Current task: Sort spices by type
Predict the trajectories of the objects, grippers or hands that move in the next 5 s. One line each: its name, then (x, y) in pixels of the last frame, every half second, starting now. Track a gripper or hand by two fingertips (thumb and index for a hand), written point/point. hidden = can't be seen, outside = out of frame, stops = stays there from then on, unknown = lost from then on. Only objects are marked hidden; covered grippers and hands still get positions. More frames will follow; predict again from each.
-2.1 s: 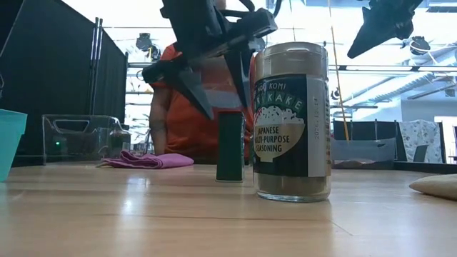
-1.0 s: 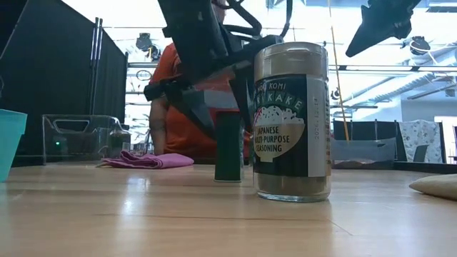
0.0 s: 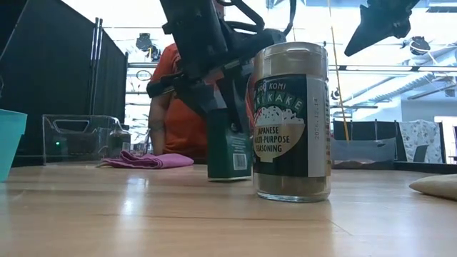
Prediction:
green rectangular spice tin: (228, 145) (142, 99) (55, 53) (4, 25) hidden hidden hidden hidden hidden hidden hidden
robot's left gripper: (225, 133)/(241, 130) (192, 84)/(206, 79) (57, 19)/(74, 11) outside outside outside outside outside outside outside (115, 26)/outside
robot's right gripper: (346, 54)/(346, 54) (344, 53)/(345, 53) (338, 55)/(338, 55) (334, 51)/(334, 51) (333, 51)/(333, 51) (333, 51)/(333, 51) (333, 51)/(333, 51) (333, 51)/(333, 51) (333, 51)/(333, 51) (331, 48)/(331, 48) (318, 37)/(318, 37)

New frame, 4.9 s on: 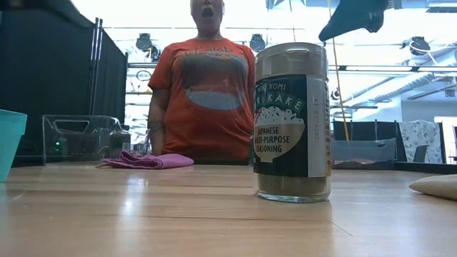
hand on the left: outside outside outside outside outside (159, 152)/(152, 160) (148, 154)/(135, 160) (145, 157)/(131, 161) stops
robot's left gripper: (92, 29)/outside (196, 4)/outside (221, 37)/(220, 32) (213, 43)/(210, 37) (179, 28)/(176, 18) (148, 41)/(145, 34) (141, 42)/(140, 37) (144, 36)/(144, 30) (142, 39)/(145, 36) stops
robot's right gripper: (321, 38)/(321, 38) (287, 17)/(287, 17) (278, 17)/(278, 17) (291, 14)/(291, 14) outside outside (285, 2)/(285, 2) (284, 56)/(284, 56) (265, 114)/(265, 114) (259, 125)/(259, 125) (254, 122)/(254, 122)

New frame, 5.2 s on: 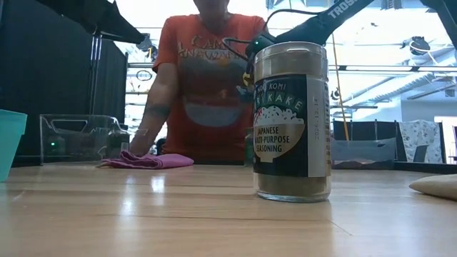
dark green spice tin with barcode: (254, 147) (254, 147) (254, 147) (253, 153) (252, 158) (252, 158) (252, 158) (251, 158) (248, 157) (250, 149) (255, 133)
robot's left gripper: (142, 40)/(145, 37) (142, 40)/(145, 37) (142, 40)/(145, 37) (142, 40)/(145, 37) (142, 39)/(145, 37) (148, 35)/(151, 32) (151, 27)/(154, 25) (151, 27)/(154, 27) (150, 33)/(153, 32) (152, 31)/(153, 30) (158, 36)/(152, 31)
robot's right gripper: (252, 123)/(252, 123) (252, 123)/(252, 123) (255, 126)/(255, 126) (253, 131)/(253, 131) (255, 122)/(255, 122) (252, 125)/(252, 125) (241, 144)/(252, 146) (241, 153)/(256, 154) (243, 159)/(257, 160) (245, 157)/(256, 158) (277, 120)/(285, 121)

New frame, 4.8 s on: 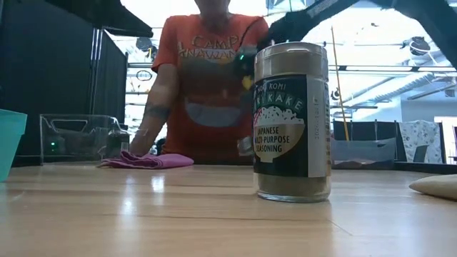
dark green spice tin with barcode: (251, 145) (261, 116) hidden hidden hidden hidden (326, 71) (321, 65) (317, 67) (313, 68) hidden
robot's left gripper: (154, 33)/(152, 30) (179, 39)/(169, 33) (219, 51)/(213, 49) (248, 74)/(243, 72) (253, 79)/(251, 77) (249, 86)/(246, 86) (249, 86)/(241, 85) (253, 81)/(239, 77) (266, 56)/(257, 51) (280, 74)/(273, 71) (282, 83)/(278, 81)
robot's right gripper: (261, 138)/(271, 139) (293, 97)/(299, 100) (301, 86)/(304, 90) (313, 82)/(315, 87) (309, 82)/(311, 86) (324, 82)/(324, 85) (342, 63)/(340, 68) (330, 57)/(330, 63) (329, 65)/(329, 70) (319, 63)/(318, 69) (317, 64)/(316, 70)

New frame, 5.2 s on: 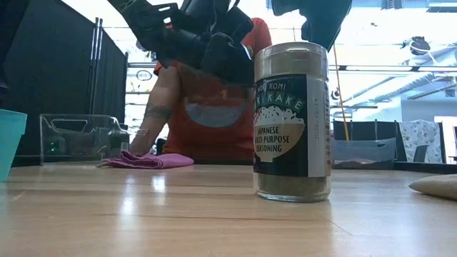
dark green spice tin with barcode: hidden (264, 6) hidden hidden hidden hidden hidden hidden hidden hidden (263, 27)
robot's left gripper: (281, 84)/(279, 83) (279, 66)/(279, 62) outside outside outside outside outside outside outside (227, 7)/outside outside
robot's right gripper: (316, 64)/(315, 70) (312, 27)/(311, 36) outside outside outside outside outside outside outside outside (255, 19)/(261, 19)

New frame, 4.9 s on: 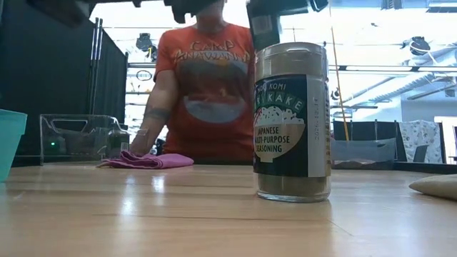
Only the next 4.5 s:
dark green spice tin with barcode: (264, 26) (258, 30) (258, 30) (258, 31) (228, 49) (158, 53) (102, 79) (104, 109) (99, 127) (94, 139)
robot's left gripper: outside outside (251, 3)/outside outside (227, 18)/(241, 13) (154, 33)/(165, 30) (104, 63)/(118, 62) (102, 89)/(118, 88) (93, 110)/(111, 109) (89, 122)/(107, 122)
robot's right gripper: (256, 12)/(261, 14) (248, 20)/(253, 18) (248, 20)/(254, 18) (248, 20)/(254, 18) (245, 19)/(259, 19) (252, 41)/(264, 45) (246, 52)/(258, 57) stops

